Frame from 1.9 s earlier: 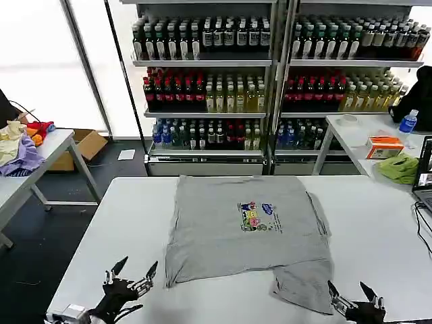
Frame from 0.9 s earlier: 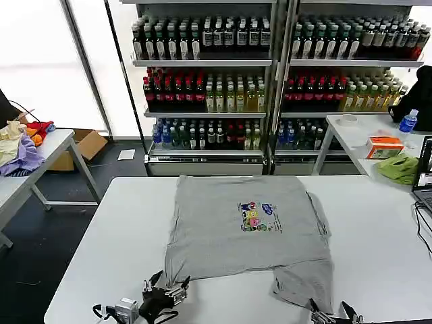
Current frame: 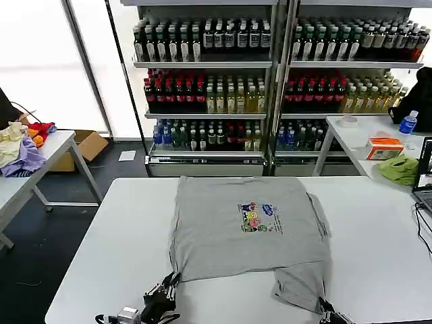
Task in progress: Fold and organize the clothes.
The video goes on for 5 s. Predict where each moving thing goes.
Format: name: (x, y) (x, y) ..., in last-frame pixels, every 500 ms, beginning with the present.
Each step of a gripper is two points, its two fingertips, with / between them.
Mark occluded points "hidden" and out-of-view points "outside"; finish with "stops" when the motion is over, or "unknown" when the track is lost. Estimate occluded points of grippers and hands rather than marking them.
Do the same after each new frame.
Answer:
grey printed polo shirt: (250, 233) (248, 235) (243, 242) (238, 238) (234, 232) (234, 224) (234, 222) (234, 222) (234, 222) (234, 222) (232, 227)
robot's left gripper: (178, 283)/(180, 283) (175, 282)/(176, 282) (163, 286)/(163, 286) (145, 284)/(146, 284) (151, 259)/(151, 259) (144, 234)/(165, 236) (134, 226)/(155, 228) (141, 243)/(162, 245) (157, 253)/(157, 253) (159, 255)/(159, 255) (154, 256)/(154, 256)
robot's right gripper: (319, 302)/(319, 302) (319, 297)/(319, 297) (319, 299)/(319, 299) (308, 287)/(308, 287) (312, 245)/(312, 245) (287, 221)/(310, 221) (286, 220)/(309, 220) (303, 243)/(303, 243) (299, 254)/(299, 254) (300, 255)/(300, 255) (298, 261)/(298, 261)

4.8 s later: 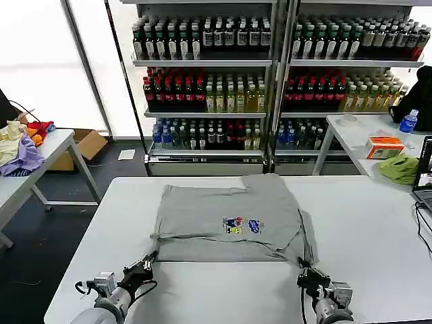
grey printed polo shirt: (234, 223) (229, 232) (222, 255) (221, 256) (221, 256) (221, 256) (221, 256) (221, 256) (221, 256) (218, 254) (216, 254)
robot's left gripper: (157, 255)/(157, 255) (145, 259)/(146, 259) (114, 287)/(141, 288) (100, 279)/(128, 280) (115, 235)/(138, 240) (136, 215)/(155, 220) (147, 208)/(164, 212) (158, 213)/(159, 213) (157, 217)/(157, 217) (155, 213)/(155, 213) (146, 206)/(147, 206)
robot's right gripper: (298, 258)/(298, 258) (300, 273)/(300, 273) (288, 294)/(314, 293) (291, 272)/(318, 269) (278, 217)/(300, 211) (269, 202)/(287, 197) (262, 194)/(279, 190) (263, 196)/(263, 196) (260, 198)/(260, 198) (262, 194)/(262, 194) (264, 186)/(264, 186)

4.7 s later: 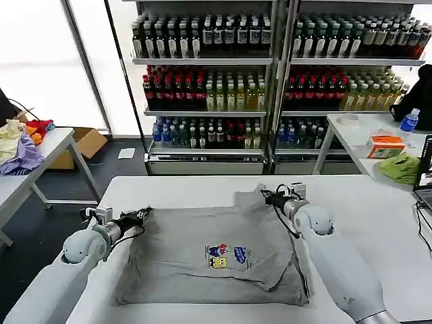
grey printed polo shirt: (217, 254) (215, 255) (214, 261) (215, 271) (217, 271) (217, 271) (217, 271) (218, 271) (197, 268) (159, 262) (147, 259)
robot's left gripper: (151, 210)/(151, 210) (144, 206)/(144, 206) (138, 219)/(138, 219) (132, 248)/(153, 261) (122, 249)/(145, 260) (116, 260)/(142, 261) (128, 272)/(145, 269) (141, 273)/(141, 273) (130, 254)/(130, 254) (69, 236)/(69, 236) (85, 217)/(86, 217)
robot's right gripper: (262, 189)/(262, 189) (267, 190)/(267, 190) (277, 218)/(277, 218) (276, 254)/(299, 250) (298, 246)/(323, 242) (322, 240)/(348, 237) (327, 244)/(354, 242) (329, 244)/(357, 243) (332, 242)/(360, 240) (332, 240)/(360, 239) (327, 241)/(355, 240)

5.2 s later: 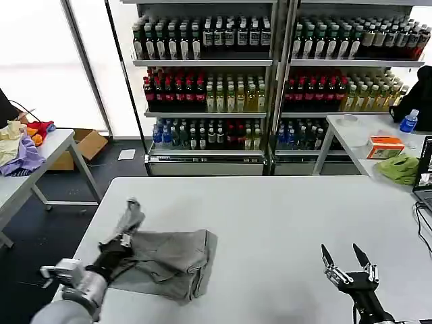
grey printed polo shirt: (157, 260) (168, 263) (168, 264) (168, 264) (168, 264) (168, 264) (169, 264) (153, 263) (91, 245) (80, 240) (140, 253)
robot's left gripper: (133, 222)/(133, 222) (181, 243)/(204, 246) (175, 241)/(199, 245) (115, 232)/(140, 231) (114, 250)/(137, 248) (135, 257)/(136, 257) (140, 261)/(141, 261) (130, 258)/(131, 258) (55, 229)/(56, 228) (63, 210)/(64, 210) (167, 241)/(168, 241)
robot's right gripper: (321, 244)/(348, 243) (315, 247)/(342, 246) (315, 248)/(342, 247) (312, 248)/(339, 248) (308, 251)/(335, 250) (309, 253)/(336, 252) (310, 253)/(337, 253) (312, 252)/(339, 252) (312, 248)/(339, 248) (317, 248)/(344, 249) (317, 252)/(343, 254)

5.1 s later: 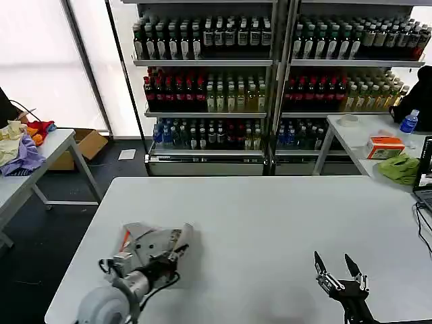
grey printed polo shirt: (153, 256) (186, 257) (193, 258) (192, 258) (192, 258) (194, 259) (218, 259) (229, 257) stops
robot's left gripper: (181, 246)/(182, 246) (208, 250)/(229, 252) (203, 233)/(223, 235) (167, 222)/(187, 221) (153, 223)/(173, 220) (145, 224)/(165, 220) (138, 223)/(157, 219) (136, 220)/(155, 217) (133, 224)/(153, 221) (137, 228)/(156, 225) (139, 223)/(158, 221)
robot's right gripper: (315, 251)/(341, 253) (281, 241)/(304, 243) (236, 244)/(258, 245) (217, 251)/(239, 251) (220, 256)/(220, 256) (221, 252)/(221, 252) (245, 251)/(255, 250) (262, 238)/(285, 234) (236, 237)/(258, 229) (239, 257)/(260, 249) (278, 218)/(303, 214)

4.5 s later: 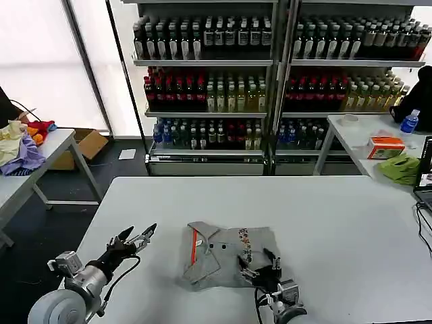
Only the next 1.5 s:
robot's left gripper: (137, 228)/(156, 225) (139, 223)/(158, 221) (127, 223)/(149, 223) (111, 228)/(137, 230)
robot's right gripper: (239, 257)/(260, 249) (278, 218)/(303, 214) (326, 220)/(353, 219) (339, 234)/(367, 233)

